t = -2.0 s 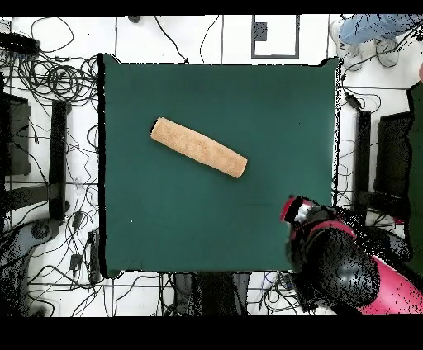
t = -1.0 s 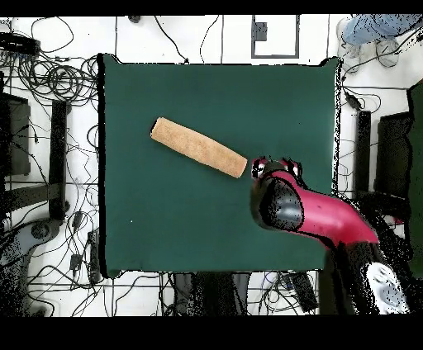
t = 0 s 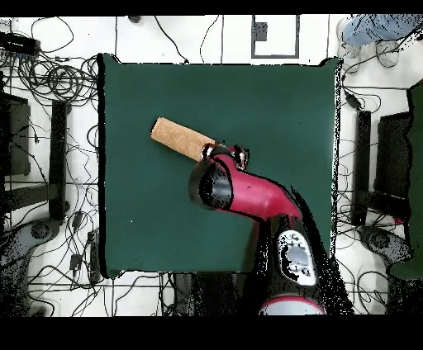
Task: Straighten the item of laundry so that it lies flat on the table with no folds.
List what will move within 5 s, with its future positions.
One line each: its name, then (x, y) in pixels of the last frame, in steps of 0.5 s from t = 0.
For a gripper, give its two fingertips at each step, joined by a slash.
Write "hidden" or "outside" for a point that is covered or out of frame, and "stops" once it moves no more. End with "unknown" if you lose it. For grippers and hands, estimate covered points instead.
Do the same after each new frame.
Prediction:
gripper: (225, 141)/(238, 144) (259, 123)/(271, 128) (250, 113)/(263, 118) (246, 116)/(257, 121) (230, 118)/(241, 122) (225, 120)/(236, 124) (227, 121)/(239, 123) (245, 106)/(257, 108) (244, 117)/(255, 120) (232, 129)/(242, 132) (213, 139)/(222, 143)

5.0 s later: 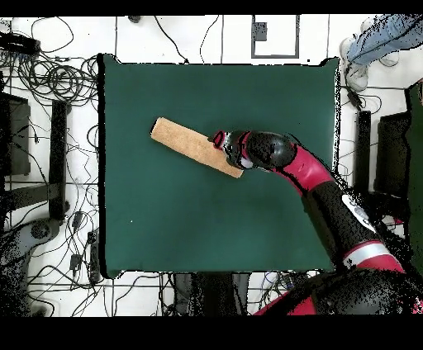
rolled tan towel: (199, 147) (198, 147) (194, 149) (194, 147) (194, 147) (194, 147) (194, 147) (194, 147) (194, 147) (194, 147) (191, 151)
gripper: (213, 139)/(222, 143) (206, 136)/(215, 141) (195, 137)/(204, 142) (192, 145)/(202, 149) (202, 162)/(214, 167) (220, 153)/(233, 155) (245, 114)/(258, 113) (249, 93)/(263, 94) (242, 100)/(253, 104) (200, 118)/(211, 121) (179, 130)/(189, 135)

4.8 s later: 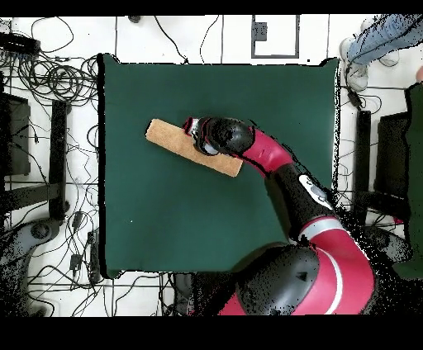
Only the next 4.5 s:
rolled tan towel: (194, 147) (188, 154) (189, 151) stops
gripper: (187, 126)/(197, 130) (170, 132)/(179, 139) (160, 137)/(169, 146) (151, 155)/(161, 163) (152, 164)/(162, 173) (164, 172)/(173, 180) (152, 189)/(162, 196) (139, 198)/(151, 202) (122, 205)/(135, 208) (118, 189)/(132, 191)

